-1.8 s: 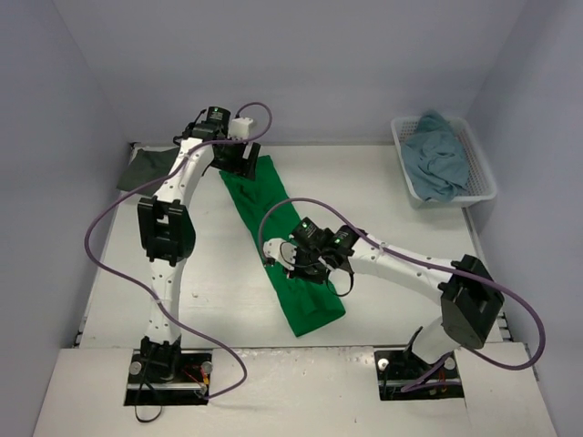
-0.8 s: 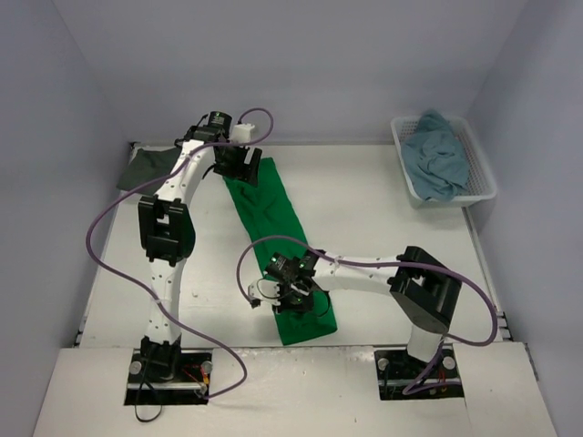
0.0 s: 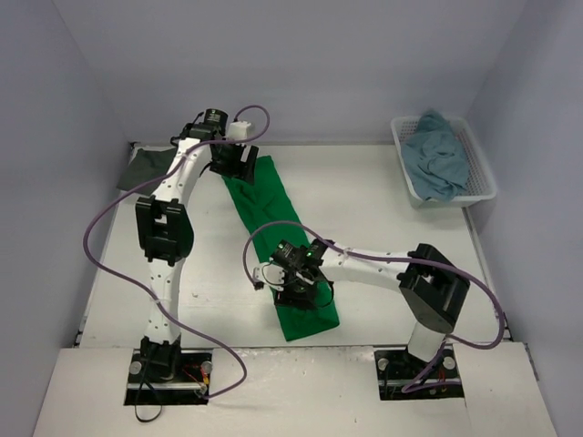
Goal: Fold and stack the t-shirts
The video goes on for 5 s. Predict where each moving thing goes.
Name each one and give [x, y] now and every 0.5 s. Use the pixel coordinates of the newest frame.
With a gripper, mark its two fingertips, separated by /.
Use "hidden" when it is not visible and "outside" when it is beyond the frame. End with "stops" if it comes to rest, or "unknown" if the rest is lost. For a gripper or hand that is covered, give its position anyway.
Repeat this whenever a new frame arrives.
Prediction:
green t-shirt: [280, 248] [281, 248] [282, 248] [282, 248] [282, 248] [282, 248] [282, 248] [278, 244] [271, 232] [270, 226] [269, 220]
robot's left gripper: [233, 178]/[252, 183] [218, 171]/[239, 177] [208, 188]/[229, 193] [206, 196]/[227, 202] stops
robot's right gripper: [303, 312]/[305, 297] [302, 305]/[305, 288] [322, 323]/[321, 305] [322, 332]/[319, 313] [318, 339]/[314, 319] [313, 335]/[311, 323] [309, 328]/[309, 328] [302, 317]/[302, 317] [298, 267]/[298, 267] [280, 243]/[280, 243] [275, 222]/[275, 222]

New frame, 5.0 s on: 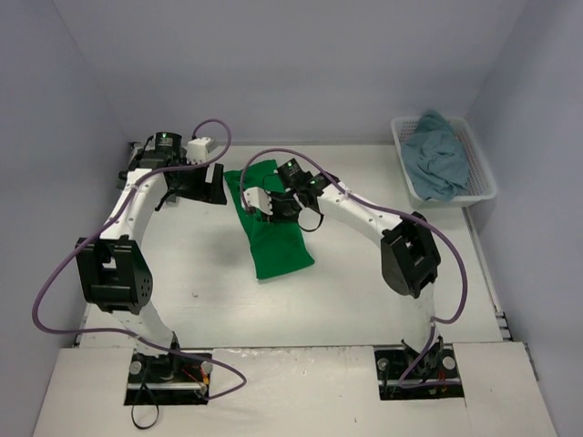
robot's left gripper: [204, 199]/[225, 202] [205, 199]/[225, 202] [206, 199]/[226, 203] [203, 197]/[223, 201] [192, 193]/[214, 199] [182, 209]/[205, 217] [183, 216]/[206, 224] [184, 214]/[207, 223] stops
robot's right gripper: [275, 223]/[275, 223] [273, 226]/[274, 219] [273, 224]/[277, 213] [277, 200]/[288, 183] [316, 208]/[331, 190] [311, 262]/[320, 240] [294, 275]/[298, 253] [291, 275]/[294, 253] [286, 270]/[288, 249] [278, 259]/[279, 252] [291, 270]/[291, 270]

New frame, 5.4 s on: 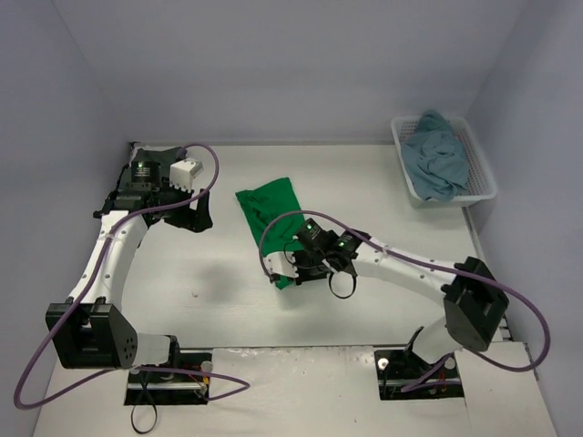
robot's left gripper: [188, 217]/[210, 224] [190, 217]/[211, 224] [193, 218]/[214, 224] [217, 207]/[236, 214] [244, 207]/[260, 214] [254, 204]/[264, 208] [260, 206]/[269, 210] [256, 206]/[266, 210] [244, 194]/[256, 199] [215, 157]/[232, 164] [235, 190]/[247, 195]
robot's right gripper: [304, 278]/[304, 277] [303, 273]/[303, 273] [290, 239]/[289, 238] [279, 222]/[279, 221] [281, 218]/[281, 218] [280, 212]/[279, 211] [273, 212]/[273, 212] [271, 217]/[271, 205] [267, 213]/[269, 202] [272, 214]/[277, 203] [278, 196]/[285, 186]

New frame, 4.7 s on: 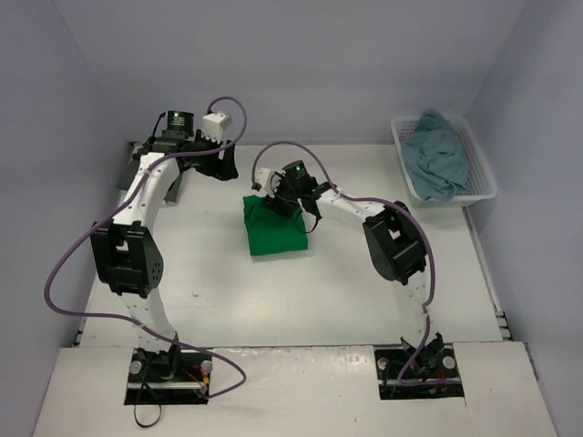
robot's left gripper: [222, 170]/[237, 176] [250, 197]/[258, 201] [263, 203]/[266, 205] [268, 214]/[269, 215] [268, 214]/[270, 215] [269, 214]/[271, 215] [258, 200]/[262, 202] [261, 199]/[263, 200] [262, 206]/[262, 206] [260, 207]/[260, 207] [253, 200]/[263, 205]
robot's right gripper: [275, 211]/[281, 199] [284, 188]/[284, 188] [291, 201]/[291, 201] [292, 210]/[292, 210] [293, 211]/[294, 209] [295, 201]/[295, 201] [293, 202]/[293, 202] [295, 201]/[295, 201] [296, 207]/[296, 207] stops

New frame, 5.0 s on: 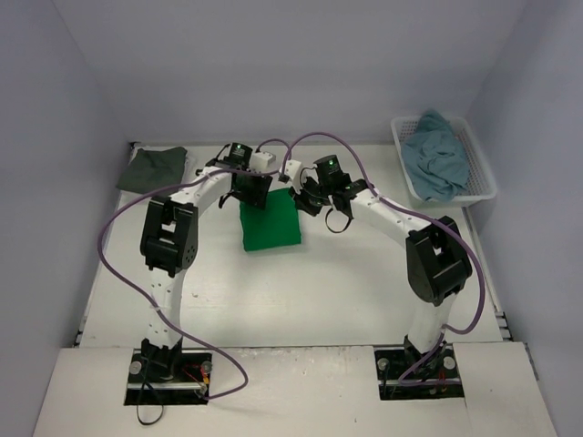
robot's left gripper: [254, 203]/[264, 207] [236, 180]/[249, 184] [220, 207]/[232, 208] [232, 227]/[245, 225] [240, 227]/[251, 222] [248, 228]/[258, 222] [256, 231]/[265, 224] [256, 231]/[265, 225] [264, 237]/[268, 234] [266, 238]/[267, 238] [254, 229]/[256, 229]
robot's right gripper: [295, 211]/[295, 211] [286, 219]/[286, 219] [272, 221]/[272, 221] [269, 224]/[269, 224] [268, 225]/[268, 225] [268, 226]/[268, 226] [268, 228]/[268, 228] [268, 229]/[268, 229] [268, 230]/[268, 230] [272, 232]/[272, 232] [290, 233]/[294, 227]

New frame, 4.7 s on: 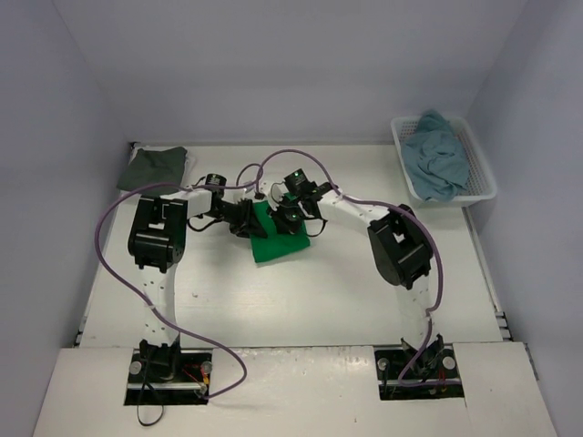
green t-shirt: [278, 229] [259, 218] [241, 208] [230, 198] [217, 190] [193, 173] [177, 173] [169, 167] [161, 165] [152, 167] [150, 167]
robot's left gripper: [265, 239]/[266, 239] [244, 217]/[245, 217] [226, 210]/[227, 211] [217, 202]/[219, 202] [205, 190]/[206, 191] [178, 168]/[180, 170] [159, 170]/[161, 171] [148, 156]/[150, 158] [142, 161]/[144, 163] [133, 161]/[134, 162] [124, 157]/[136, 165]
robot's right gripper: [279, 235]/[279, 235] [303, 220]/[305, 216] [315, 226]/[317, 224] [315, 227]/[317, 225] [316, 229]/[317, 228] [317, 227]/[318, 226] [318, 226]/[319, 225] [319, 226]/[319, 225] [319, 227]/[319, 226] [321, 228]/[322, 227] [324, 227]/[324, 227]

